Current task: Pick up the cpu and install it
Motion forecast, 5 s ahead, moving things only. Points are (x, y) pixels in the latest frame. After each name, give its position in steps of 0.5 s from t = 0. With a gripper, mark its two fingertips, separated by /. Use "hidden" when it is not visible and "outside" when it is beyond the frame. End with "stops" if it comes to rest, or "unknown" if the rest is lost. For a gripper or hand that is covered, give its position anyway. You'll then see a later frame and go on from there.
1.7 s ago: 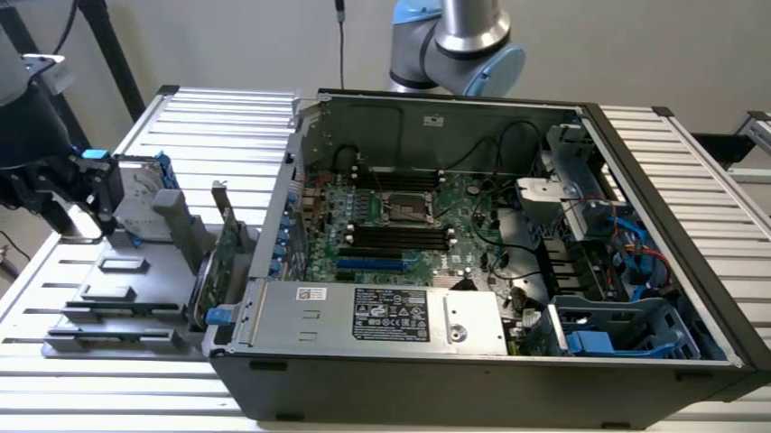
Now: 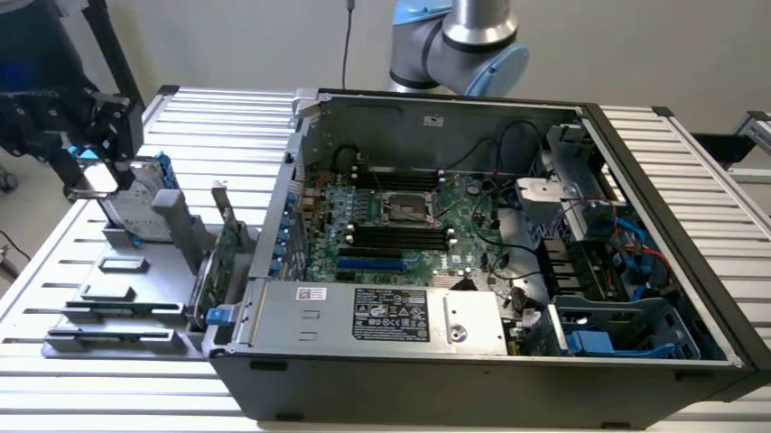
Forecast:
silver square CPU: (98, 180) (117, 172) (135, 163) (155, 156) (179, 156) (202, 155) (226, 154) (249, 153) (273, 151) (295, 148) (315, 145)
gripper: (128, 184)/(84, 183) (146, 175)/(101, 173) (165, 166)/(120, 165) (186, 160)/(140, 159) (209, 158)/(163, 157) (232, 157)/(186, 156) (255, 157)/(210, 155) (278, 156)/(233, 155) (300, 154)/(256, 153) (323, 151)/(280, 149) (341, 147)/(300, 146)

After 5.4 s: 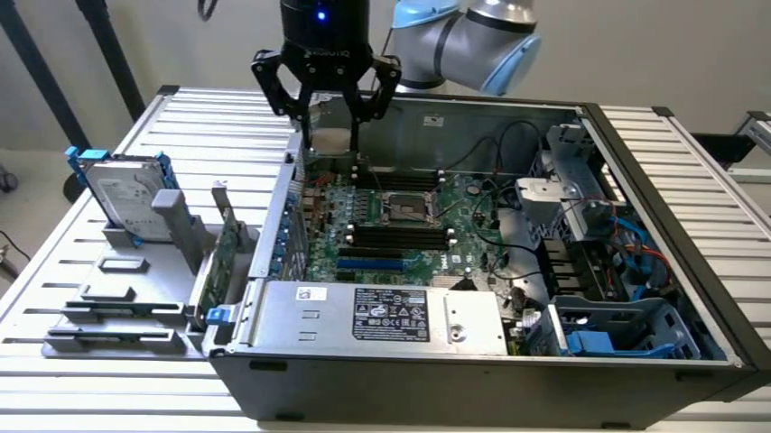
silver square CPU: (330, 142) (346, 141) (361, 141) (377, 140) (393, 140) (398, 143) (404, 147) (410, 151) (416, 155) (415, 159) (414, 162)
gripper: (353, 146)/(314, 144) (368, 144)/(330, 143) (381, 142)/(345, 141) (395, 142)/(360, 141) (412, 145)/(378, 144) (428, 150)/(395, 149) (435, 156)/(402, 155) (433, 160)/(401, 158) (432, 162)/(400, 160) (431, 167)/(400, 165) (430, 169)/(399, 168)

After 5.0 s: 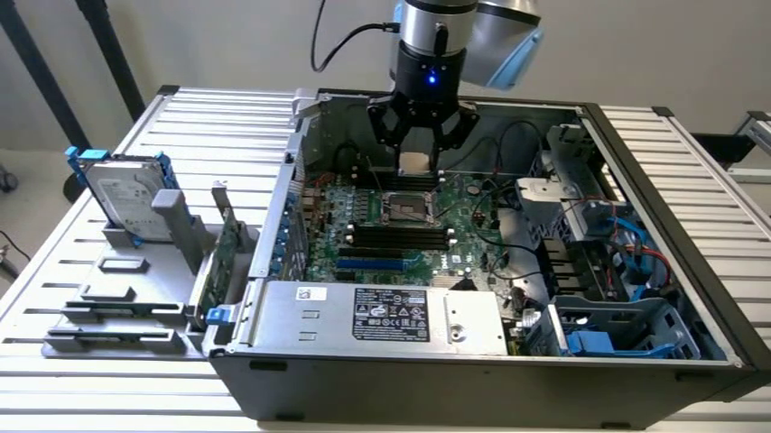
gripper: (430, 169)/(399, 168) (430, 169)/(399, 168) (430, 170)/(399, 168) (430, 170)/(399, 168) (428, 172)/(397, 169) (427, 175)/(396, 171) (426, 178)/(396, 172) (425, 180)/(396, 172) stops

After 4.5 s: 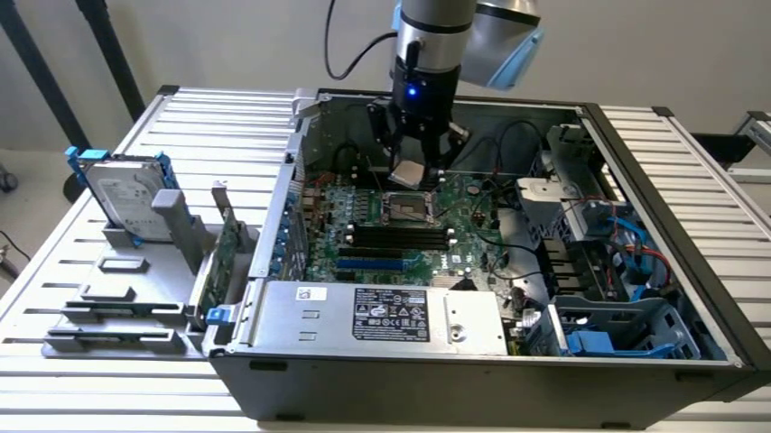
silver square CPU: (408, 174) (408, 175) (408, 176) (408, 178) (408, 180) (408, 181) (408, 183) (409, 185) stops
gripper: (424, 184)/(397, 173) (424, 185)/(398, 173) (423, 187)/(399, 173) (422, 189)/(399, 174) (421, 192)/(401, 175) (421, 194)/(402, 177) (420, 196)/(403, 178) (419, 199)/(404, 180) (417, 201)/(406, 182) stops

